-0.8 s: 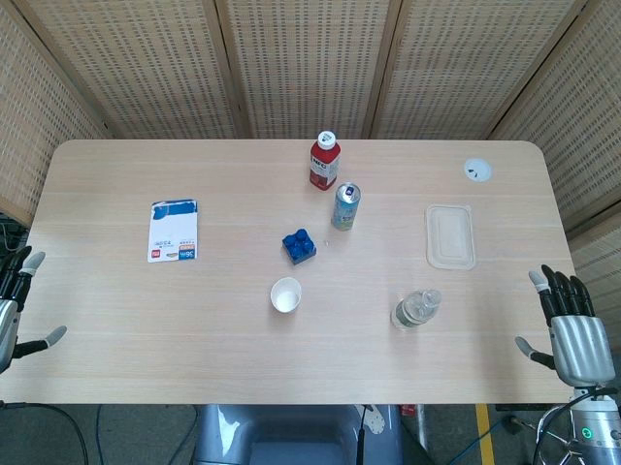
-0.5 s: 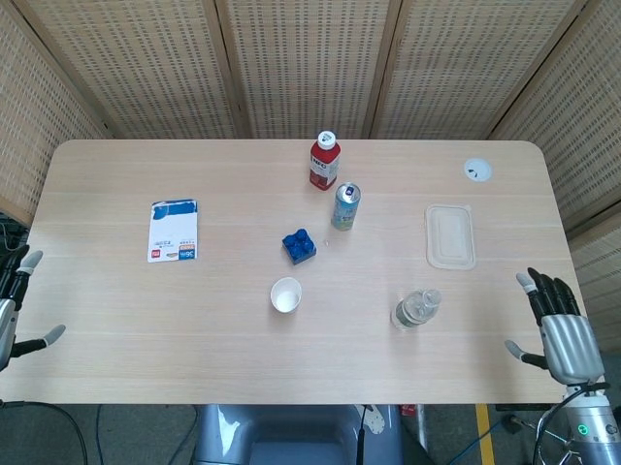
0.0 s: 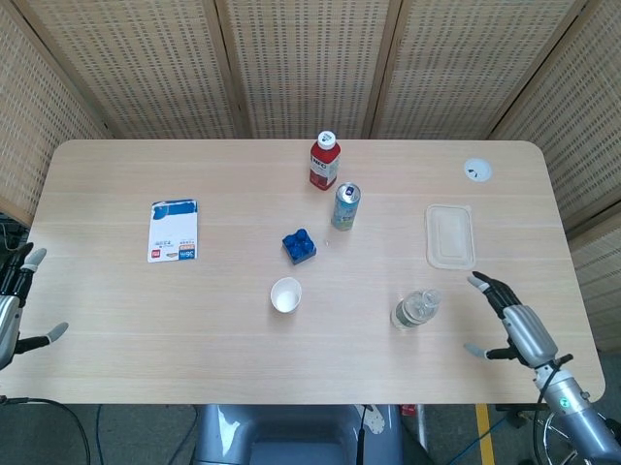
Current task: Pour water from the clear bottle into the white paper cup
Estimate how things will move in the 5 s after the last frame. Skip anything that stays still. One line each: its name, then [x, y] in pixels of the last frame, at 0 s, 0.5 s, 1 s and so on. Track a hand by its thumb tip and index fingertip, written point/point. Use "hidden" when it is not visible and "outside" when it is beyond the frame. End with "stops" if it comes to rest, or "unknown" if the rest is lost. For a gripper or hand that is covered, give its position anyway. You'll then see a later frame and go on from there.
clear plastic water bottle: [414, 309] [408, 308] [405, 308] [404, 307] [403, 303] [401, 292] [390, 277] [370, 271] [360, 269] [357, 268] [353, 268]
left robot hand: [67, 325]/[46, 250] [64, 321]/[41, 246] [65, 318]/[41, 244] [66, 317]/[43, 243] [66, 316]/[43, 242] [66, 316]/[43, 242] [64, 315]/[40, 241] [61, 313]/[36, 239] stops
right robot hand: [466, 346]/[469, 278] [427, 341]/[424, 275] [407, 335]/[402, 271] [402, 328]/[394, 267] [395, 320]/[385, 275] [389, 307]/[384, 280] [383, 292]/[376, 262] [369, 286]/[362, 255] [359, 282]/[347, 253] [355, 280]/[342, 251] [350, 280]/[338, 251]

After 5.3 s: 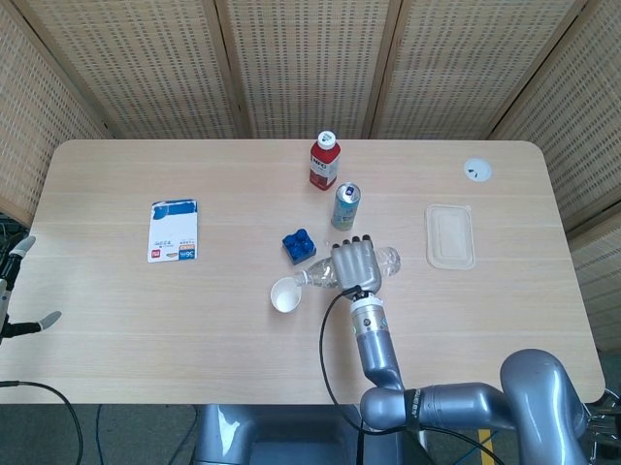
right robot hand: [347, 280]/[335, 251] [343, 281]/[331, 251] [342, 279]/[330, 250] [342, 278]/[330, 249] [343, 276]/[331, 247] [341, 276]/[329, 245] [336, 279]/[329, 247] [331, 281]/[333, 250] [340, 278]/[341, 253] [343, 278]/[344, 254] [347, 282]/[348, 250]

